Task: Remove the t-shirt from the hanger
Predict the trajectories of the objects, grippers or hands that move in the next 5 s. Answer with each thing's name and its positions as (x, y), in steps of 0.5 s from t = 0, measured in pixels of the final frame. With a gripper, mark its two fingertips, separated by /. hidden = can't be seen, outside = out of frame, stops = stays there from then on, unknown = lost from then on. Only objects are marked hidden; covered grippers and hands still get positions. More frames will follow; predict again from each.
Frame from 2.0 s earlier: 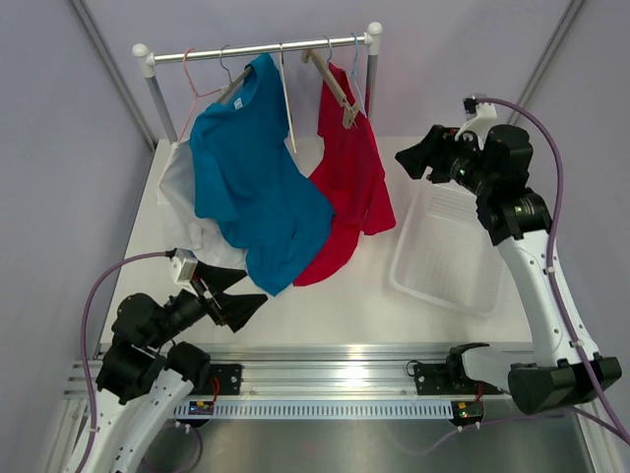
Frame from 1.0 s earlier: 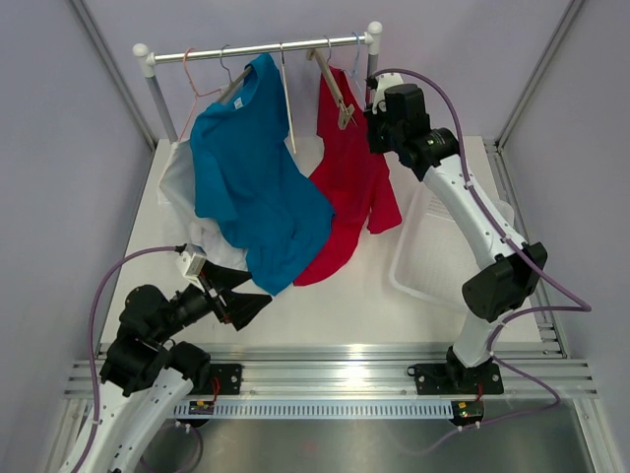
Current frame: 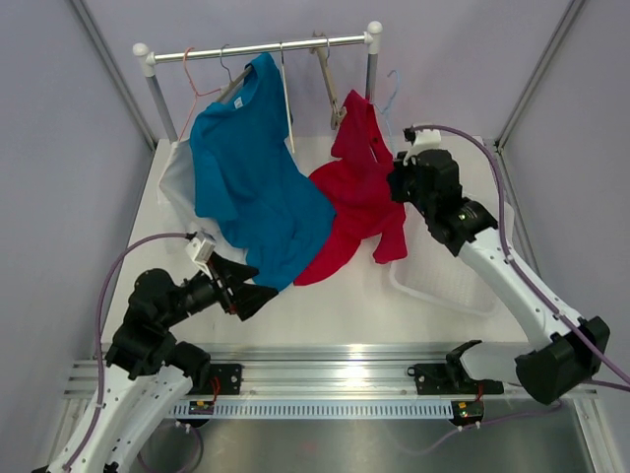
red t-shirt: (356, 195) (354, 227) (349, 254) (349, 252) (343, 229) (324, 212) (310, 208) (267, 212) (260, 201) (287, 201) (314, 214)
light blue wire hanger: (382, 133) (376, 177) (366, 209) (369, 207) (369, 204) (342, 204) (314, 206) (254, 206) (262, 206) (278, 227) (309, 244)
teal t-shirt: (258, 179) (253, 174) (248, 169) stops
robot's left gripper: (259, 270)/(277, 289) (325, 250)/(339, 270) (372, 211)/(398, 218) (378, 204)/(394, 207) (390, 200)/(390, 200) (344, 218)/(344, 218) (326, 207)/(327, 207) (247, 206)/(247, 207) (279, 212)/(279, 213) (295, 234)/(294, 234) (303, 247)/(302, 248)
robot's right gripper: (391, 176)/(391, 176) (388, 245)/(388, 245) (377, 263)/(377, 263) (380, 261)/(380, 261) (378, 260)/(378, 260) (359, 289)/(376, 272) (332, 321)/(344, 307) (330, 315)/(330, 315) (323, 300)/(323, 300) (329, 261)/(329, 261) (331, 279)/(354, 257)

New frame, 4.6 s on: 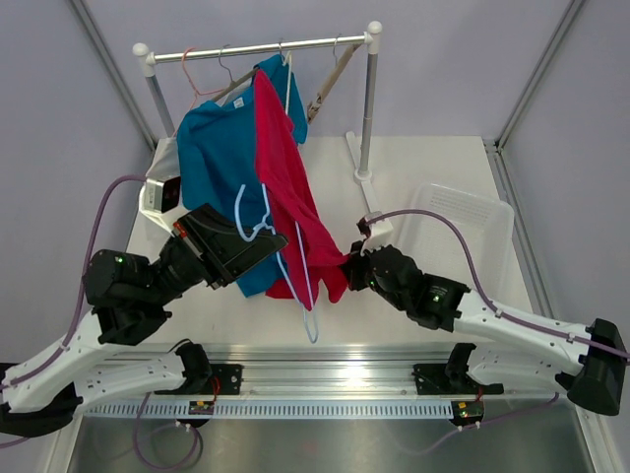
red t-shirt: (293, 202) (319, 217) (338, 217) (354, 212) (448, 110) (451, 199) (439, 256) (439, 251) (443, 247) stops
light blue wire hanger: (280, 232) (316, 248) (326, 258) (311, 266) (315, 280) (324, 259) (319, 254) (311, 236) (311, 214) (305, 205) (310, 195)
robot's left gripper: (285, 237)/(285, 237) (319, 254)/(319, 254) (327, 282)/(327, 282) (309, 304)/(309, 304) (306, 327)/(306, 327) (325, 297)/(325, 298) (325, 282)/(325, 283) (320, 242)/(320, 242) (320, 216)/(320, 216) (323, 212)/(323, 212) (310, 213)/(315, 214)
robot's right gripper: (340, 262)/(340, 262) (328, 281)/(350, 255) (321, 233)/(333, 220) (371, 178)/(371, 178) (481, 48)/(481, 48) (482, 151)/(482, 151) (458, 227)/(478, 241) (415, 231)/(442, 241) (330, 287)/(352, 270) (330, 277)/(331, 277) (348, 266)/(348, 266)

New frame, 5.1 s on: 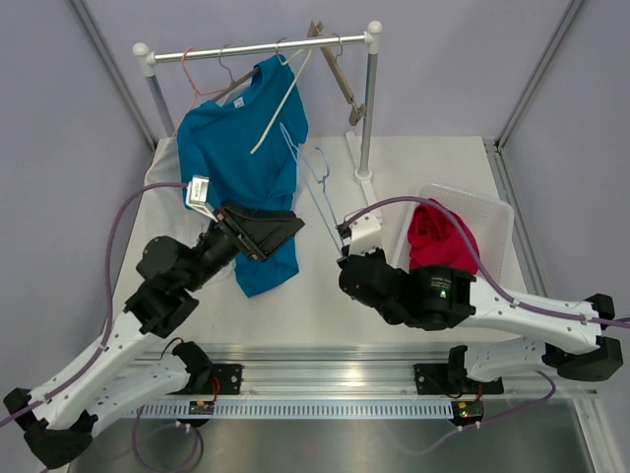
light blue wire hanger: (313, 192) (336, 189) (333, 133) (319, 86) (321, 81) (319, 85) (319, 97) (322, 103) stops
teal t-shirt: (245, 169) (245, 169) (245, 169) (245, 169) (245, 169) (245, 169) (245, 169) (245, 169) (245, 169) (250, 170) (259, 172)
robot's left gripper: (292, 212)/(301, 219) (202, 232)/(228, 242) (198, 256)/(228, 264) (197, 258)/(227, 266) (198, 258)/(229, 265) (205, 254)/(237, 259) (199, 228)/(234, 232) (209, 128)/(247, 127) (195, 102)/(227, 100) (197, 102)/(231, 104) (218, 113)/(246, 115)
robot's right gripper: (349, 264)/(349, 264) (368, 264)/(368, 264) (346, 205)/(346, 205) (330, 157)/(330, 157) (330, 145)/(330, 145) (328, 151)/(329, 151) (321, 157)/(353, 151) (345, 199)/(375, 188) (344, 221)/(370, 209) (331, 233)/(355, 218) (323, 242)/(347, 226)

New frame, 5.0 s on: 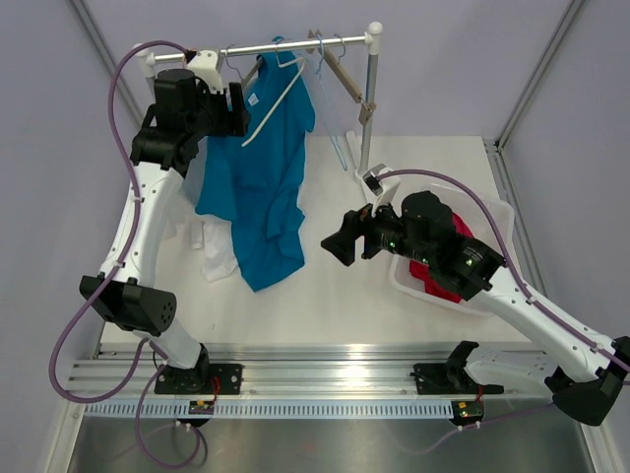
teal t-shirt: (260, 172) (261, 171) (261, 169) (261, 161) (256, 159) (254, 169) (246, 189) (239, 211) (243, 217) (248, 224) (261, 239)
grey hanger with metal hook: (248, 87) (242, 88) (239, 88) (233, 81) (220, 86) (216, 109) (210, 151) (207, 197) (215, 212) (224, 226) (239, 238)
robot's left gripper: (221, 114)/(248, 116) (225, 107)/(243, 107) (233, 109)/(246, 108) (231, 104)/(233, 104) (221, 111)/(223, 111) (216, 129)/(218, 129) (213, 178)/(215, 177) (217, 233)/(219, 233) (227, 252)/(229, 252) (223, 254)/(240, 256) (216, 237)/(231, 242)
robot's right gripper: (323, 242)/(346, 226) (320, 246)/(343, 230) (322, 249)/(345, 231) (315, 251)/(338, 234) (313, 255)/(336, 236) (311, 259)/(334, 240) (292, 251)/(313, 236) (247, 232)/(251, 230) (211, 231)/(224, 227) (221, 235)/(222, 235) (236, 250)/(237, 250)

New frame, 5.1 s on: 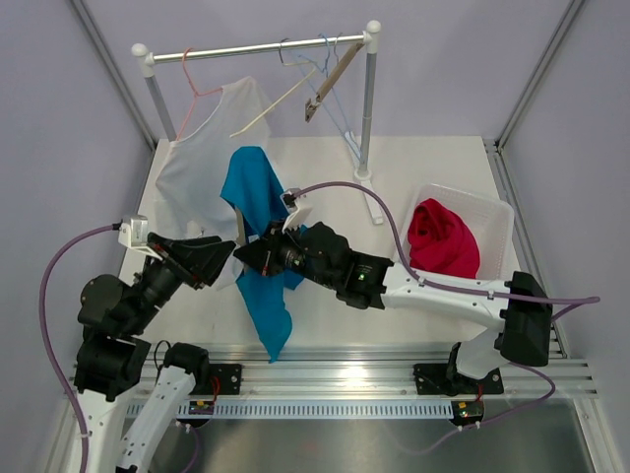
teal t-shirt: (263, 241) (266, 246) (272, 250) (269, 261) (265, 258) (263, 262) (259, 257) (253, 246) (250, 241) (261, 239) (270, 243)
grey hanger with metal hook: (241, 239) (244, 241) (250, 244) (244, 252) (240, 248) (239, 250) (230, 247) (216, 241) (208, 236) (199, 236) (195, 266)
robot's left gripper: (219, 236)/(232, 240) (199, 232)/(219, 245) (202, 250)/(223, 256) (229, 240)/(241, 243) (237, 235)/(242, 236) (240, 235)/(240, 235) (226, 235)/(227, 235) (210, 226)/(210, 226) (204, 224)/(204, 224) (189, 202)/(189, 202) (181, 241)/(181, 241)
robot's right gripper: (238, 252)/(239, 251) (240, 251)/(242, 250) (247, 248)/(248, 247) (239, 260)/(240, 260) (233, 258)/(234, 257) (233, 256)/(234, 255) (221, 290)/(243, 275) (234, 349)/(259, 325) (252, 334)/(252, 334) (279, 348)/(279, 348) (265, 338)/(292, 314)

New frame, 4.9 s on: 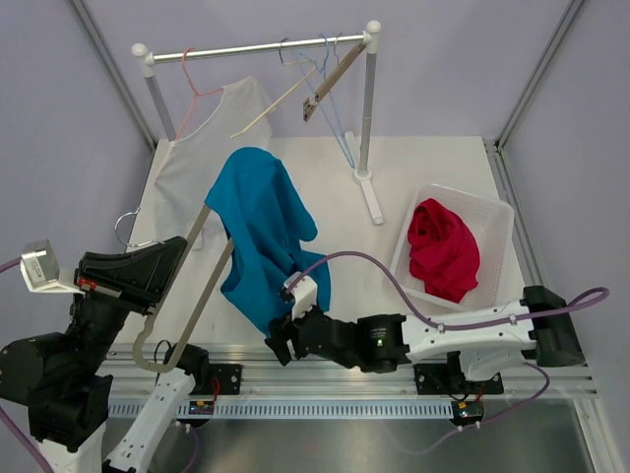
teal t-shirt: (269, 239) (277, 259) (291, 265) (324, 260) (411, 199) (494, 156) (532, 166) (533, 165) (486, 198) (453, 229) (442, 250)
grey hanger with metal hook: (193, 264) (209, 275) (219, 284) (229, 293) (230, 300) (230, 302) (230, 298) (230, 297) (231, 295) (231, 293) (232, 286)
robot's left gripper: (182, 236)/(182, 237) (205, 246)/(205, 247) (210, 256)/(210, 256) (221, 273)/(221, 274) (223, 282)/(223, 283) (227, 285)/(228, 286) (226, 279)/(226, 280) (226, 278)/(227, 278) (226, 277)/(226, 277) (227, 273)/(228, 273) (229, 263)/(229, 263)
robot's right gripper: (267, 339)/(289, 320) (277, 279)/(307, 251) (269, 258)/(269, 258) (345, 209)/(345, 209) (405, 149)/(405, 149) (609, 15)/(609, 15) (494, 120)/(494, 120) outside (497, 110)/(497, 110) (509, 146)/(509, 146) (445, 242)/(462, 254)

